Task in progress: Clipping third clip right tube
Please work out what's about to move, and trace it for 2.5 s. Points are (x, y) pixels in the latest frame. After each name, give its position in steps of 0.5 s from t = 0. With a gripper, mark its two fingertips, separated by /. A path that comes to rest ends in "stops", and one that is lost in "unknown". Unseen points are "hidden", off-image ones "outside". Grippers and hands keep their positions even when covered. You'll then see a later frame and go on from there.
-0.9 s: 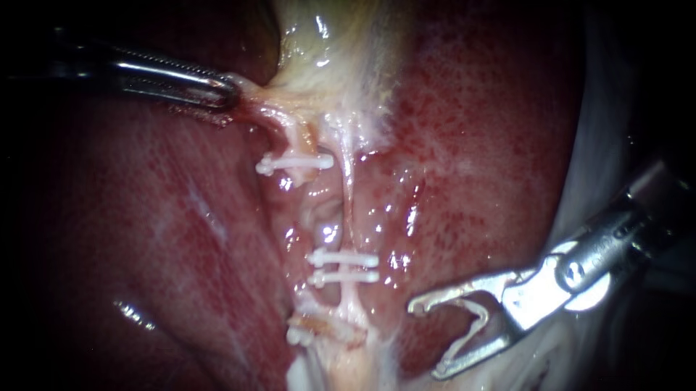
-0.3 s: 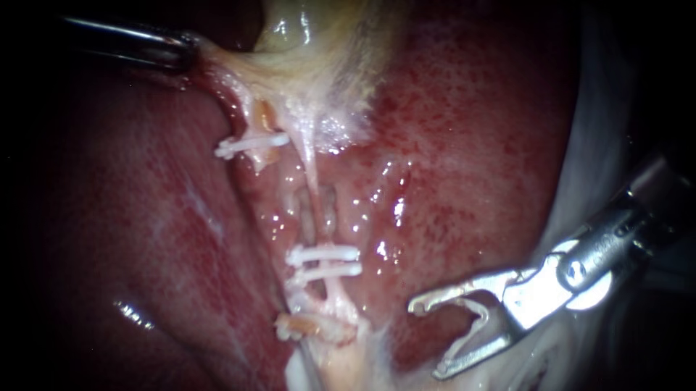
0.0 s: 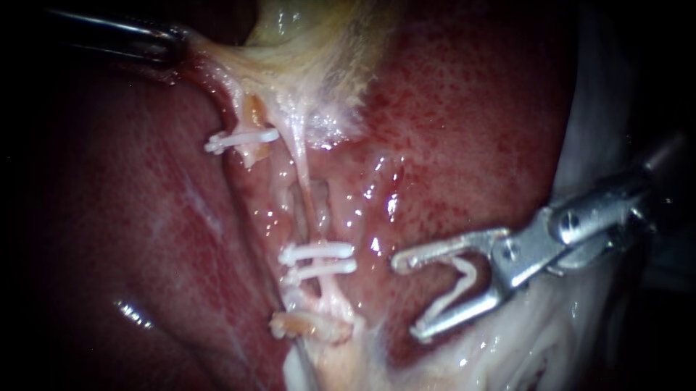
white surgical clip: (445, 285) (362, 207) (320, 210) (316, 204) (313, 202) (310, 202)
right gripper: (394, 262)/(414, 335) (319, 187)/(322, 243) (275, 191)/(280, 238) (267, 184)/(276, 231) (267, 190)/(272, 219) (264, 199)/(266, 211)

